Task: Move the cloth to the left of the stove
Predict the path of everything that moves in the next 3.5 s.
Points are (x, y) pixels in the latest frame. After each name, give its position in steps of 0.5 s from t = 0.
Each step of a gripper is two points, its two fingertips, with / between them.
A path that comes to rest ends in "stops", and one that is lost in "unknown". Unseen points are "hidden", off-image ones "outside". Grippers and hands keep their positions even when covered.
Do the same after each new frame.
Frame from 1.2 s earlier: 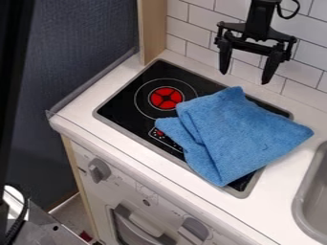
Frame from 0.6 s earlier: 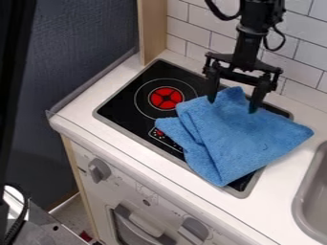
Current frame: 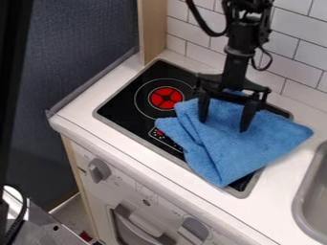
blue cloth: (231, 136) (218, 131) (190, 118) (168, 107) (159, 101) stops
black robot gripper: (202, 122)/(242, 131) (182, 124)/(219, 134) (153, 113)/(188, 122) (135, 97)/(170, 103) (130, 84)/(167, 89) (136, 72)/(173, 67) (163, 79)/(203, 80) (189, 100)/(236, 106)

